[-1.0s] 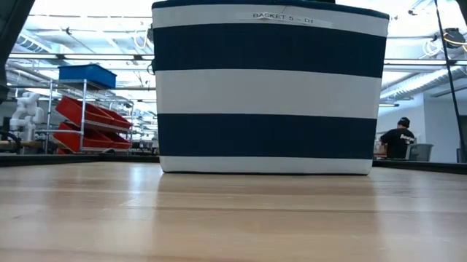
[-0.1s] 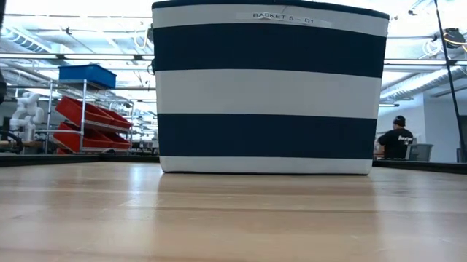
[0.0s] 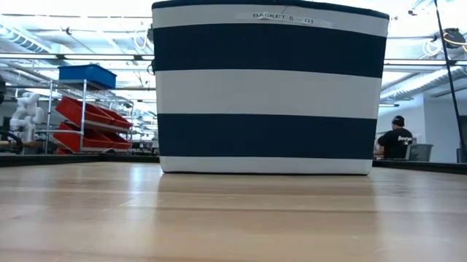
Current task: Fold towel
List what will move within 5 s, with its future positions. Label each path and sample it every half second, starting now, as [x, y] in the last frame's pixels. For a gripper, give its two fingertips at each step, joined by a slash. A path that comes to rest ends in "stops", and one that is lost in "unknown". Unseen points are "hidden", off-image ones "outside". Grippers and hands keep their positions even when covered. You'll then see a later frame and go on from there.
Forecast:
robot's left gripper: outside outside outside outside outside [104, 9]/[89, 0] [103, 24]/[88, 17] [117, 61]/[107, 57] [133, 70]/[126, 67] [137, 86]/[134, 84] [136, 89]/[134, 86]
robot's right gripper: outside outside outside outside outside outside outside [421, 25]/[402, 33] [369, 57]/[360, 61] [361, 96]/[354, 98] [356, 96]/[350, 98]

